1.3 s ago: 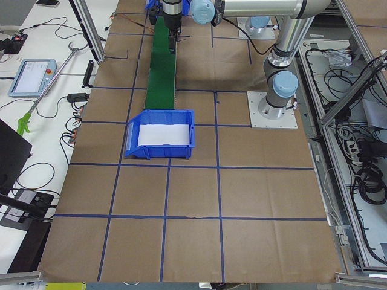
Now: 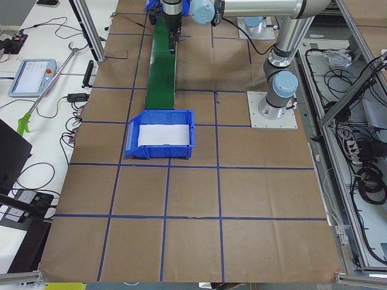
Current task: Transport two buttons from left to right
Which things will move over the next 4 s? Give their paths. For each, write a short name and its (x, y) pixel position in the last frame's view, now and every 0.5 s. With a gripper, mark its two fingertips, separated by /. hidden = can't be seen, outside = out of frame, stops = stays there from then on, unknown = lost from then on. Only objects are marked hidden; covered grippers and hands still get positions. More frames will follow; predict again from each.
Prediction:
robot's right gripper: outside (165, 2)/outside (165, 4)/(165, 1) (164, 3)/outside outside outside outside outside outside

